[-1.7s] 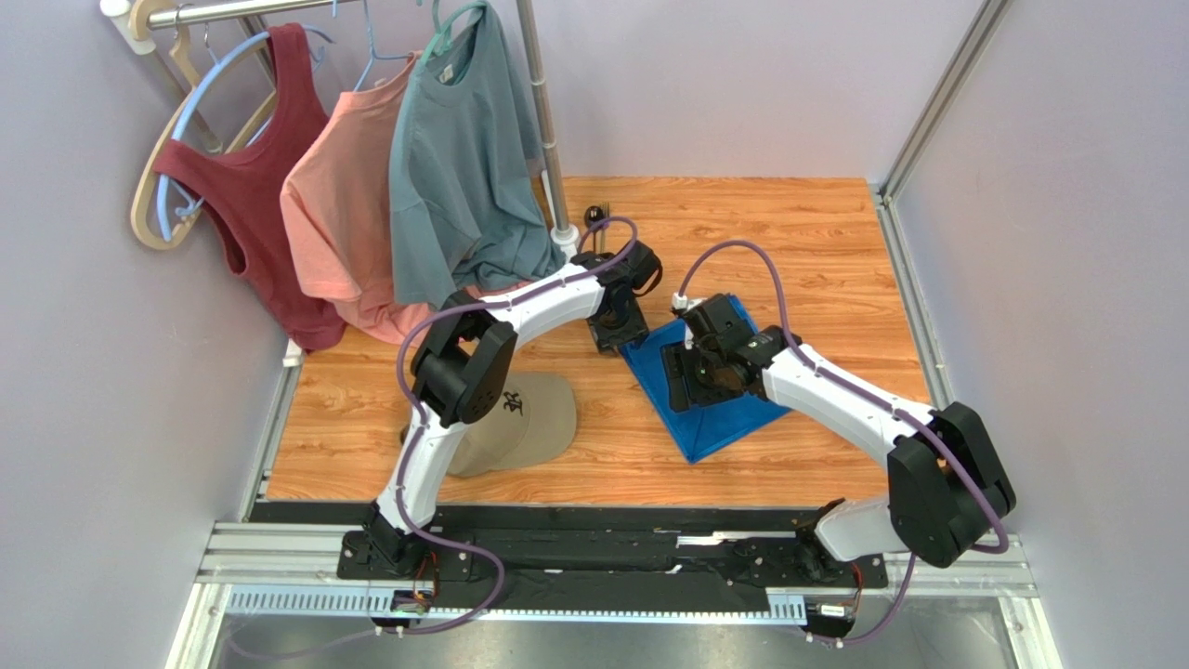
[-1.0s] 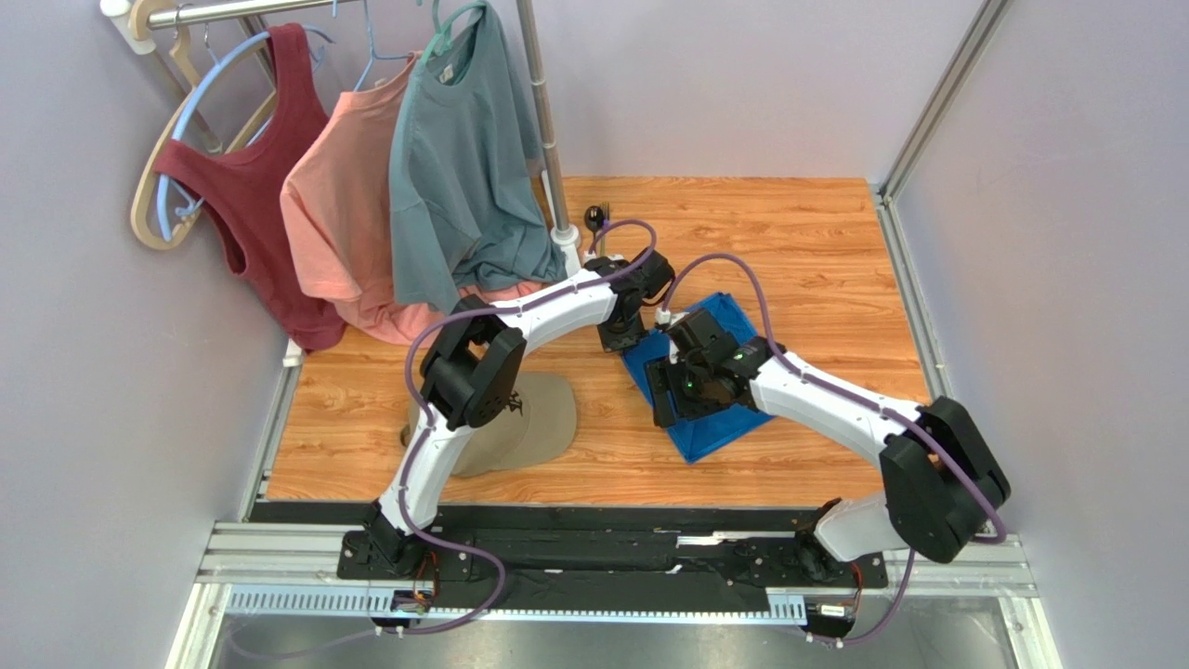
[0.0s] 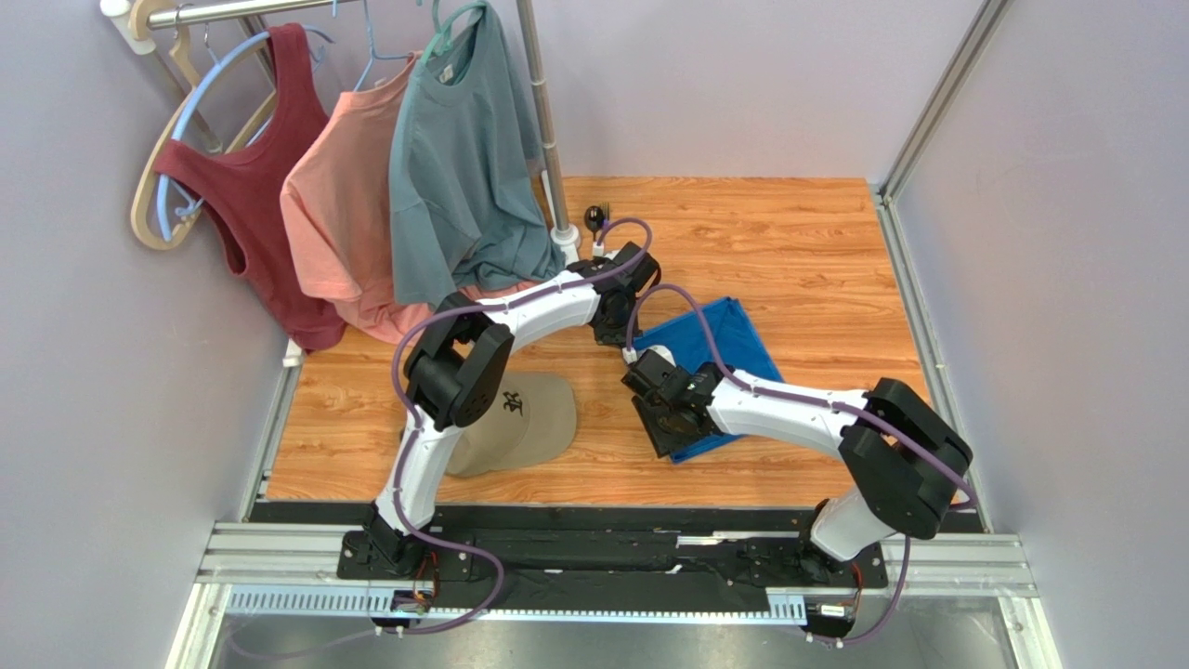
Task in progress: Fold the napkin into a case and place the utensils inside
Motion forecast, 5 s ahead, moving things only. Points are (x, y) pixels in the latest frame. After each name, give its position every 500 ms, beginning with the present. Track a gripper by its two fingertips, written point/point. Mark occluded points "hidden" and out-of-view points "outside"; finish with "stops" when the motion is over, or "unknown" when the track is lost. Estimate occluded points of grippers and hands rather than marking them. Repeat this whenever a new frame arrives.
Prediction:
blue cloth napkin: (706, 379) (704, 379) (692, 385) (600, 387) (600, 371) (639, 376) (672, 372) (704, 365) stops
robot's left gripper: (622, 344)/(622, 344) (624, 343)/(624, 343) (619, 342)/(619, 342) (566, 311)/(566, 311) (586, 238)/(586, 238) (685, 320)/(685, 320) (738, 312)/(738, 312) (740, 304)/(780, 317) (680, 302)/(696, 307) (733, 403)/(755, 414) (749, 381)/(759, 386)
robot's right gripper: (664, 449)/(679, 441) (667, 450)/(674, 446) (656, 450)/(657, 450) (571, 429)/(571, 429) (574, 387)/(575, 387) (684, 410)/(684, 410) (711, 430)/(712, 431) (750, 410)/(777, 436) (767, 369)/(789, 385) (802, 332)/(804, 334) (783, 310)/(790, 318)

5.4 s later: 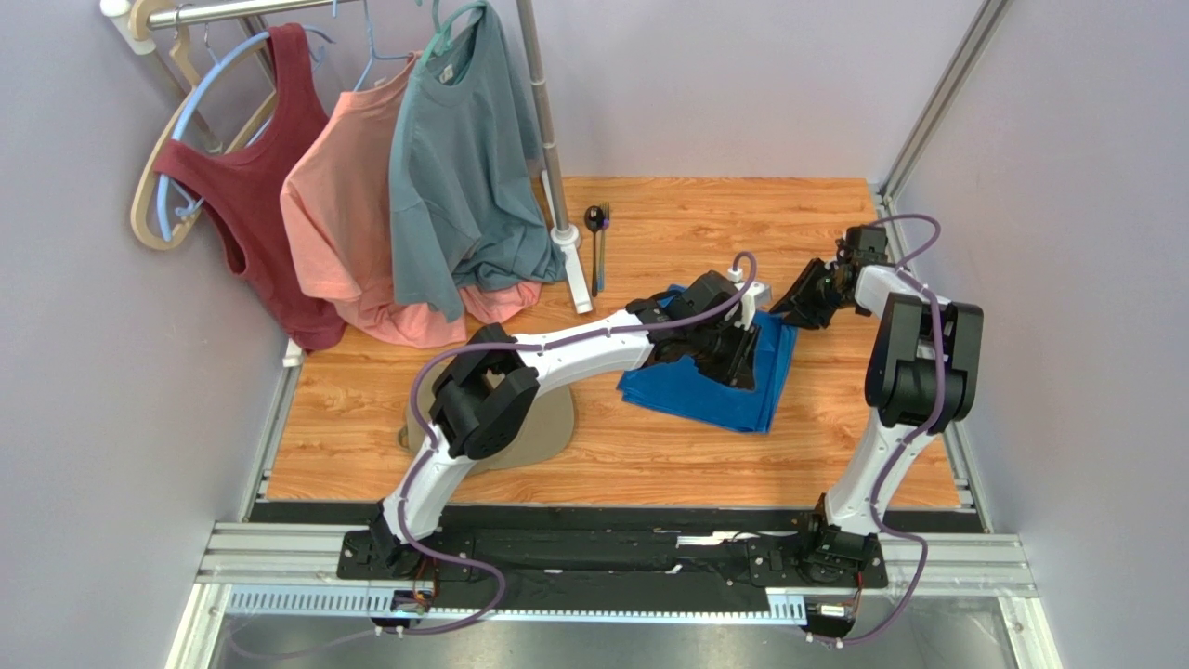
blue cloth napkin: (710, 364) (710, 364) (709, 362) (705, 359) (697, 359) (685, 360) (679, 361) (683, 361) (692, 361) (700, 360) (702, 358)
robot's left gripper: (746, 384)/(754, 388) (736, 383)/(763, 397) (744, 409)/(774, 431) (739, 405)/(767, 427) (741, 410)/(753, 420) (711, 416)/(722, 426) (708, 417)/(724, 431) (705, 417)/(726, 435) (693, 421)/(717, 441) (712, 402)/(737, 421) (705, 396)/(739, 422)
robot's right gripper: (774, 311)/(784, 320) (776, 314)/(788, 323) (776, 315)/(787, 322) (777, 316)/(786, 322) (778, 318)/(784, 322) (765, 325)/(773, 330) (764, 335)/(769, 338) (770, 326)/(770, 326) (777, 331)/(777, 331) (781, 326)/(781, 326) (780, 307)/(780, 307)

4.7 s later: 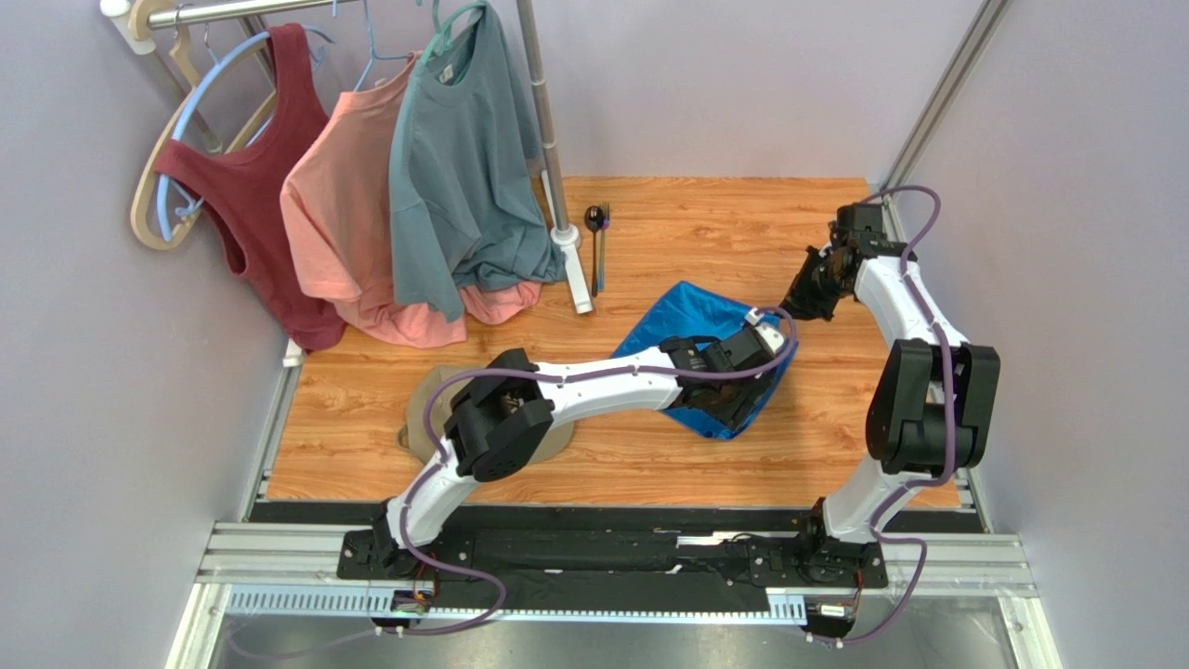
blue cloth napkin: (702, 359) (702, 357) (708, 356) (711, 359) (726, 359) (730, 362) (730, 362) (711, 379) (700, 388) stops
robot's left gripper: (713, 399)/(738, 417) (710, 391)/(745, 418) (720, 382)/(757, 410) (727, 388)/(764, 419) (711, 394)/(746, 425) (709, 377)/(732, 392) (712, 397)/(721, 401) (719, 436)/(731, 441) (639, 313)/(661, 315) (658, 320)/(666, 319) (652, 343)/(660, 342)
robot's right gripper: (780, 314)/(780, 314) (780, 307)/(780, 307) (781, 302)/(781, 302) (781, 303)/(781, 303) (803, 310)/(803, 310) (818, 338)/(835, 347) (774, 346)/(779, 349) (715, 344)/(720, 346) (727, 334)/(754, 342) (743, 335)/(755, 339) (736, 322)/(747, 325)

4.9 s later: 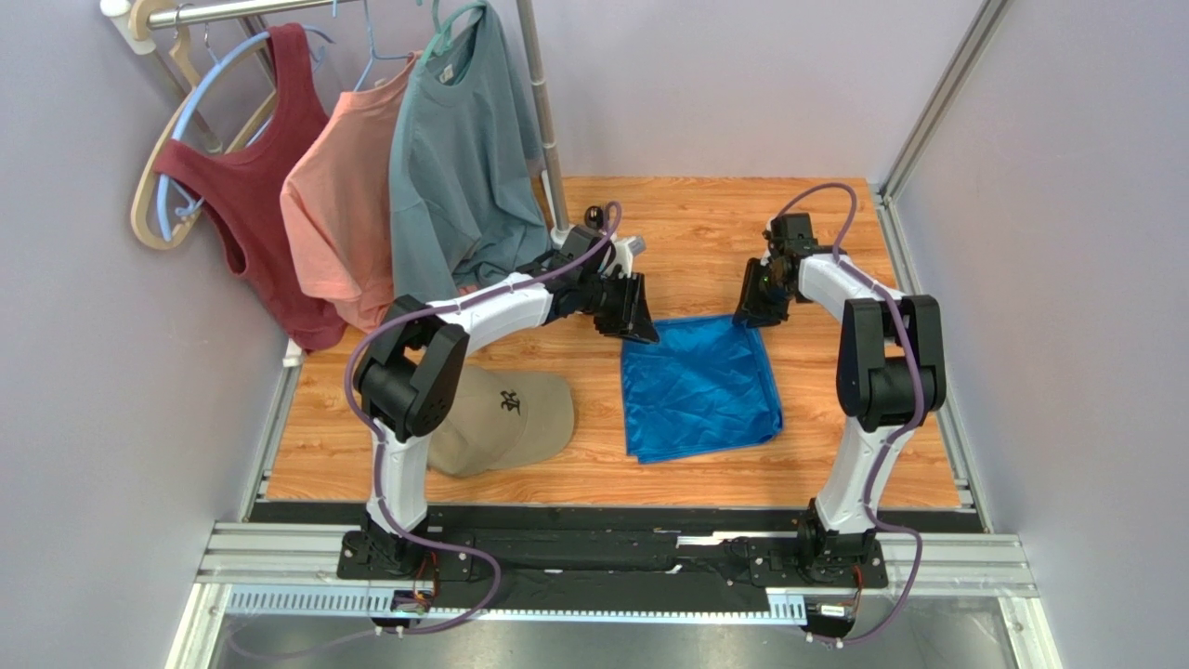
blue cloth napkin: (700, 388) (700, 387) (699, 385) (692, 387) (647, 406) (645, 407) (645, 407) (645, 407) (646, 405) (650, 400) (652, 397)
robot's left gripper: (651, 341)/(659, 341) (661, 351)/(669, 351) (664, 348)/(683, 350) (705, 335)/(718, 338) (698, 331)/(718, 337) (702, 331)/(719, 338) (699, 346)/(711, 351) (705, 349)/(705, 349) (708, 350)/(708, 350) (721, 340)/(721, 340) (722, 338)/(722, 338)
robot's right gripper: (737, 321)/(748, 324) (738, 319)/(738, 319) (726, 302)/(745, 311) (761, 353)/(761, 353) (725, 387)/(725, 388) (747, 358)/(754, 365) (732, 345)/(738, 351) (723, 345)/(723, 345) stops

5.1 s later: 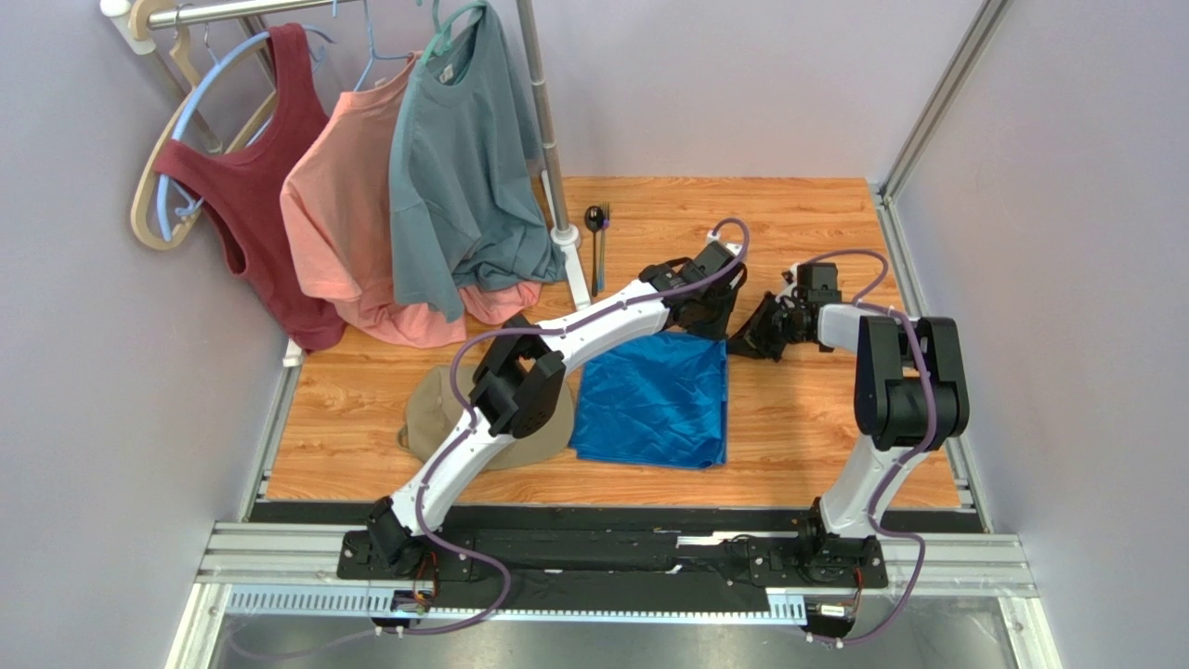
blue cloth napkin: (652, 396) (654, 394) (654, 394) (654, 394) (656, 396) (660, 402) (662, 404) (665, 409) (665, 409) (669, 402) (695, 360)
robot's left gripper: (722, 338)/(722, 338) (715, 333)/(737, 339) (711, 377)/(711, 377) (713, 447)/(713, 447) (729, 451)/(729, 451) (731, 458)/(731, 458) (728, 457)/(728, 457) (738, 477)/(738, 477) (695, 392)/(703, 395) (606, 356)/(613, 355) (610, 344)/(629, 341)
robot's right gripper: (725, 347)/(725, 347) (734, 343)/(735, 344) (728, 404)/(729, 405) (728, 451)/(728, 451) (724, 459)/(724, 459) (751, 455)/(751, 455) (753, 458)/(753, 458) (750, 457)/(750, 457) (723, 409)/(725, 410) (719, 424)/(719, 424) (744, 358)/(752, 360)

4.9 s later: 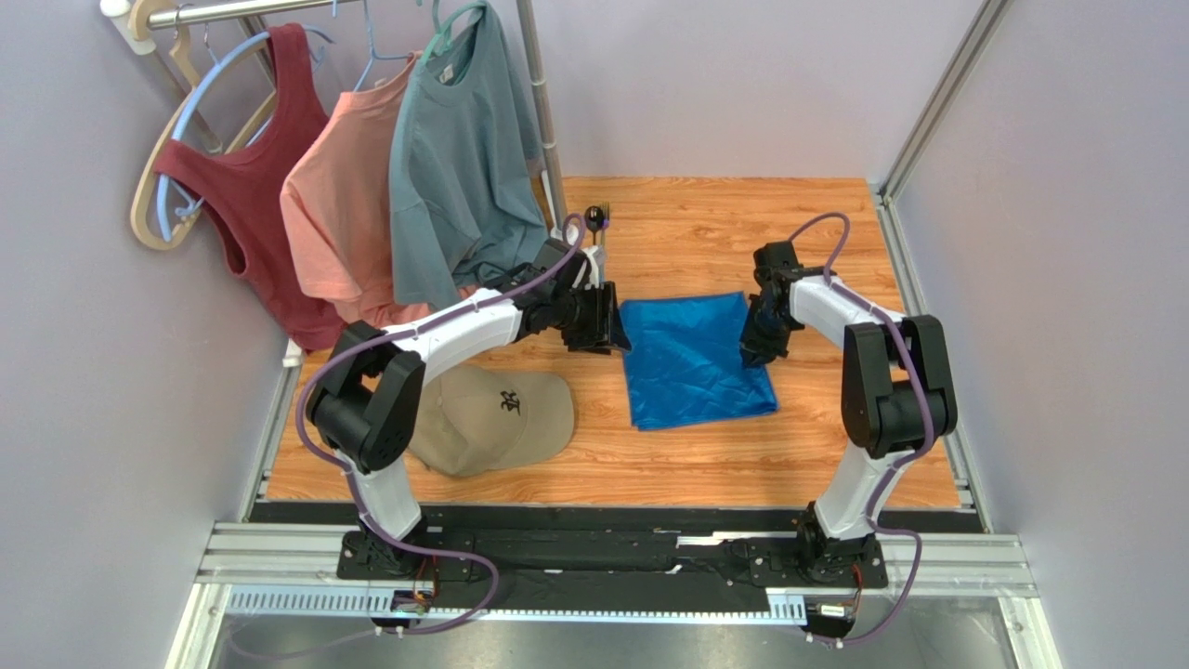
blue cloth napkin: (695, 361) (697, 359) (697, 368) (704, 377) (704, 377) (703, 379) (701, 382) (697, 385) (698, 387) (695, 390) (686, 405)
robot's left gripper: (610, 350)/(629, 347) (606, 327)/(617, 325) (599, 340)/(618, 336) (607, 353)/(633, 348) (611, 351)/(632, 346) (620, 353)/(637, 347) (624, 351)/(627, 350) stops
robot's right gripper: (746, 363)/(749, 364) (661, 370)/(672, 370) (655, 423)/(657, 423) (666, 432)/(691, 429) (661, 440)/(692, 431) (667, 444)/(693, 434) (671, 442)/(675, 441) (652, 438)/(677, 427) (621, 404)/(643, 394) (625, 404)/(640, 397) (627, 400)/(627, 400)

